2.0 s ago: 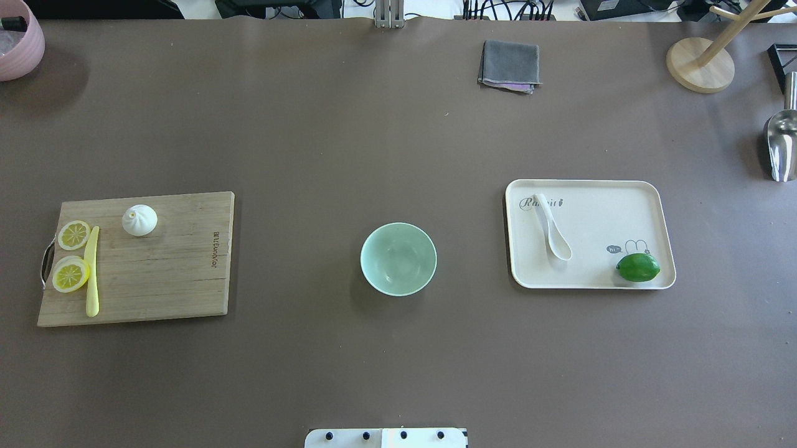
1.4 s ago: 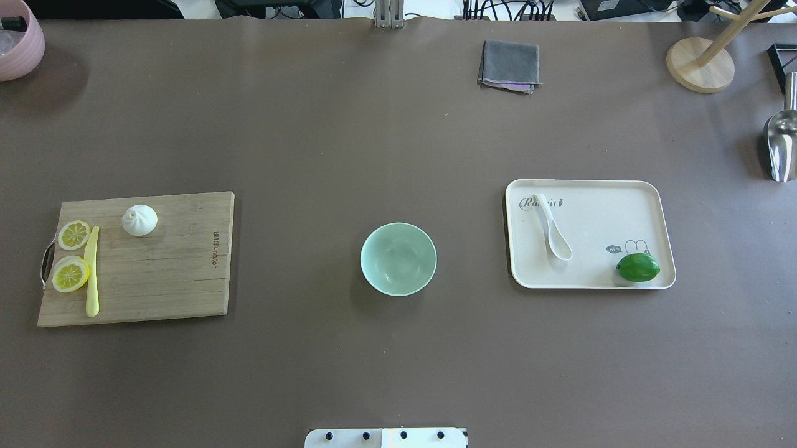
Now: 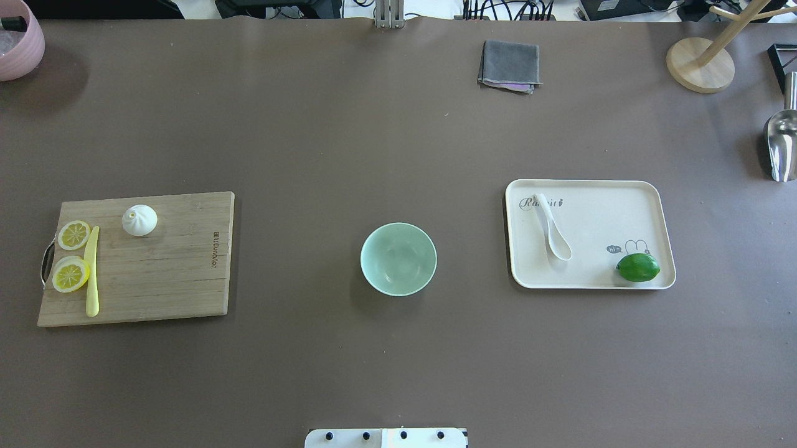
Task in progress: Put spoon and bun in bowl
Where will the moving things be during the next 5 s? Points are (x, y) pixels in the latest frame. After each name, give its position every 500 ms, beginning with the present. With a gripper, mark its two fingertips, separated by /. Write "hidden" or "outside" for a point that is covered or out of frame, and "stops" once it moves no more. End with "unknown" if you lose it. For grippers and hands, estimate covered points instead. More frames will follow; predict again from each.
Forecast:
white ceramic spoon: (554, 229) (554, 229) (554, 229) (554, 229) (554, 229) (555, 229) (558, 228) (561, 227) (539, 223) (500, 216) (468, 216)
robot's left gripper: outside outside outside/(28, 117) (28, 115)/(71, 127) (41, 118)/(82, 131) (39, 120)/(81, 133) (39, 120)/(80, 133) (40, 121)/(80, 133) (42, 120)/(83, 133) (78, 152)/(116, 167) (98, 188)/(134, 204)
robot's right gripper: outside (794, 148)/outside (707, 157)/(744, 142) (618, 172)/(656, 161) (558, 204)/(595, 190) (534, 221)/(571, 207) (531, 219)/(560, 210) (546, 219)/(554, 217) (540, 198)/(547, 196) (493, 187)/(502, 187) (457, 194)/(465, 194)

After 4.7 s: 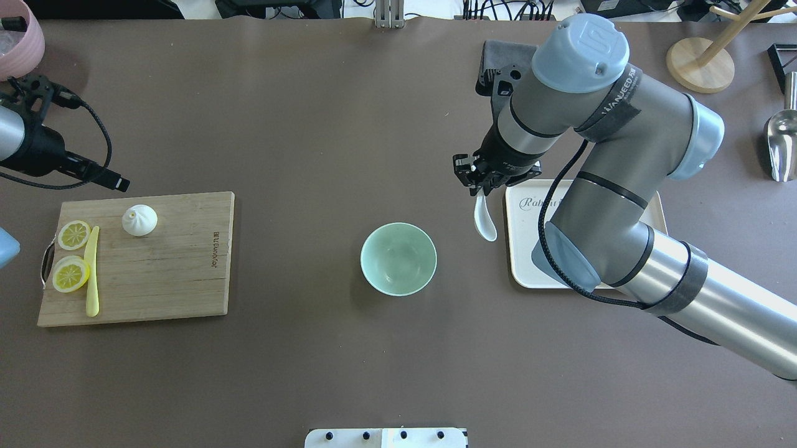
white ceramic spoon: (483, 213) (461, 217) (447, 219) (436, 223) (422, 230) (408, 238) (396, 250) stops
white steamed bun: (139, 220) (139, 220) (141, 221) (142, 213) (141, 194) (141, 168) (141, 163) (202, 159) (276, 168) (372, 210) (393, 242)
robot's left gripper: (88, 169)/(124, 184) (102, 198)/(137, 213) (117, 212)/(141, 223) (143, 222)/(147, 224) (130, 189)/(133, 190) (132, 166)/(135, 166) (132, 164)/(135, 165) (159, 148)/(162, 149) (281, 173)/(284, 173) (367, 208)/(370, 208) (397, 236)/(400, 236)
robot's right gripper: (475, 190)/(484, 190) (449, 195)/(458, 195) (436, 196)/(445, 196) (427, 195)/(437, 196) (410, 208)/(419, 208) (395, 221)/(403, 221) (383, 230)/(402, 230) (380, 223)/(430, 224) (468, 189)/(516, 186) (544, 172)/(588, 161) (572, 167)/(616, 154)

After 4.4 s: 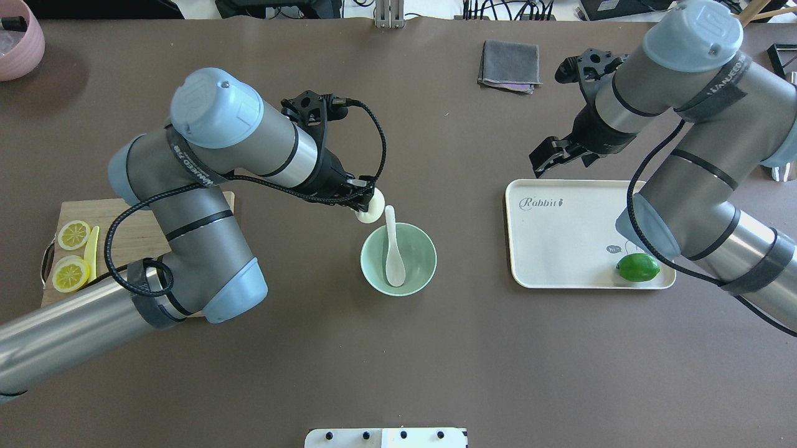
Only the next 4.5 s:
white steamed bun: (369, 205) (390, 238) (411, 270) (390, 271) stops
robot's left gripper: (358, 204)/(362, 204) (395, 233)/(399, 233) (387, 240)/(411, 239) (357, 234)/(403, 233) (207, 157)/(255, 168) outside/(55, 108) outside outside outside outside
robot's right gripper: (535, 173)/(580, 164) (571, 167)/(615, 154) (574, 165)/(618, 153) (584, 164)/(630, 153) (650, 151)/(698, 141) (735, 151)/(787, 148) outside outside stops

